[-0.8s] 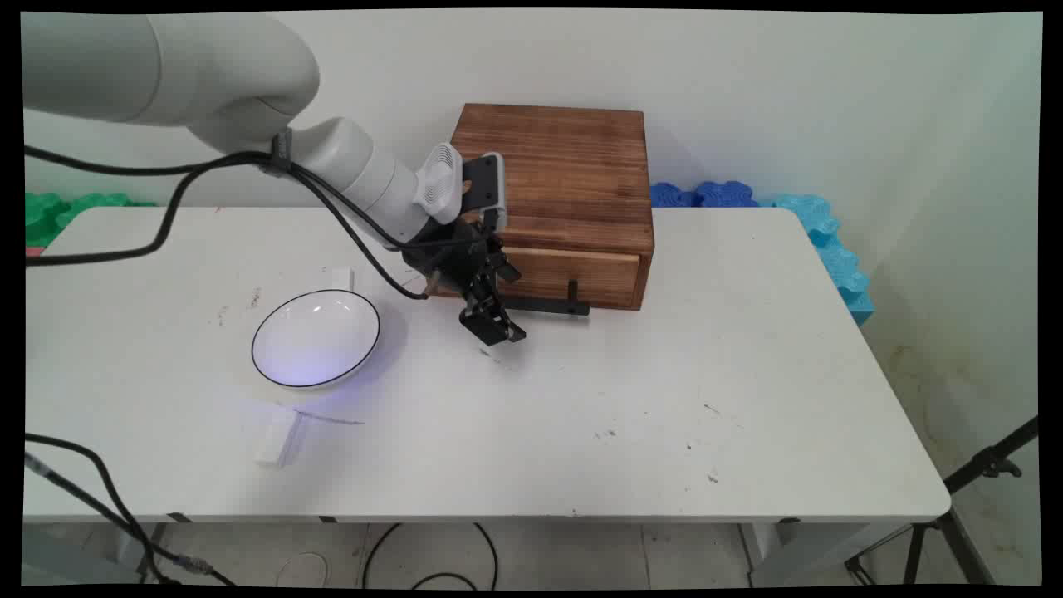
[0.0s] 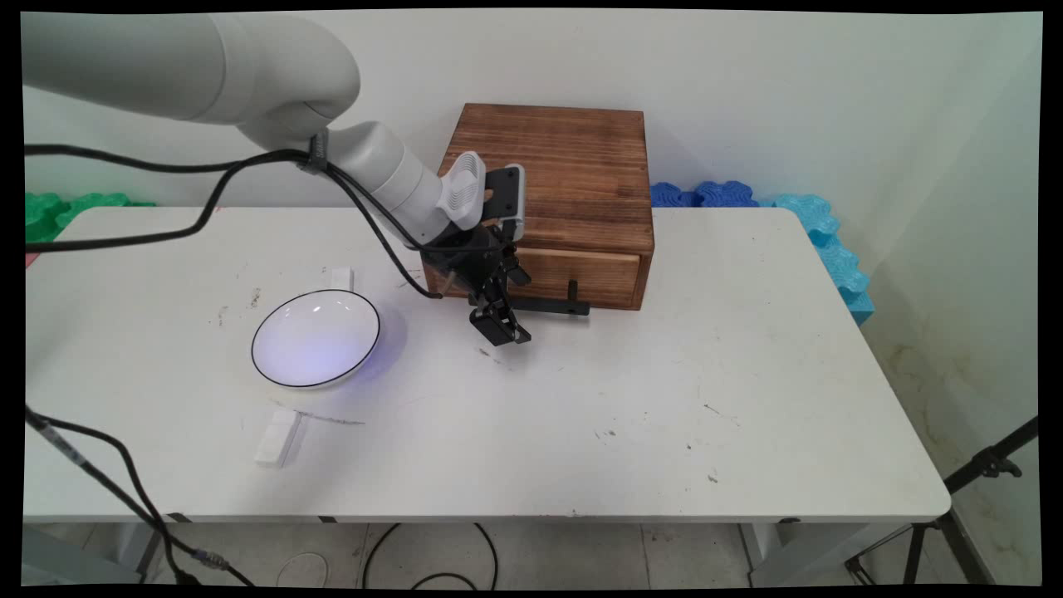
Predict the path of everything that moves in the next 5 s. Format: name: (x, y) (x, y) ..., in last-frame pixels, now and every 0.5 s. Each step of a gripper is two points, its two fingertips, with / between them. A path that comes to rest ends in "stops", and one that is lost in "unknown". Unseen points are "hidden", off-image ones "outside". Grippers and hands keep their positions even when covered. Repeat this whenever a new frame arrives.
wooden drawer with black handle: (540, 221) (540, 221) (540, 221) (540, 221) (539, 225) (538, 233) (537, 241) (535, 253) (534, 266) (532, 277) (531, 289)
black two-finger gripper: (527, 339)/(527, 281) (528, 336)/(528, 279) (531, 344)/(529, 287) (534, 353)/(529, 296) (529, 363)/(525, 306) (519, 374)/(516, 316) (508, 386)/(506, 326) (514, 405)/(514, 342) (517, 426)/(516, 359) (517, 447)/(516, 376) (526, 469)/(523, 393)

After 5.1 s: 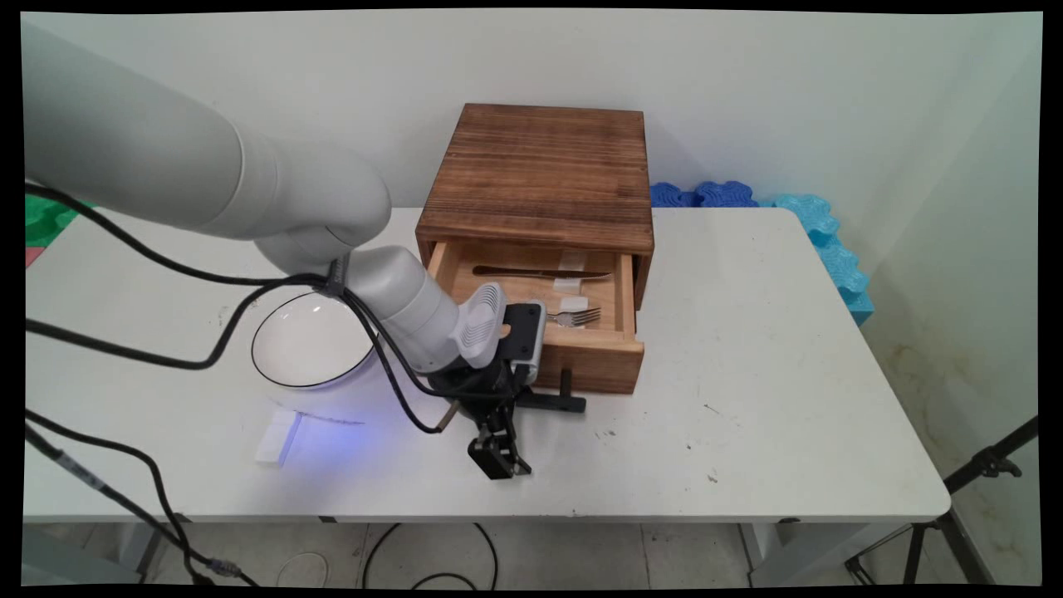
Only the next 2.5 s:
wooden drawer with black handle: (531, 291) (530, 302) (528, 314) (527, 325) (525, 336) (524, 347)
black two-finger gripper: (528, 472)/(525, 395) (528, 488)/(525, 411) (521, 509)/(519, 428) (519, 529)/(516, 444) (514, 546)/(512, 458) (509, 562)/(507, 472)

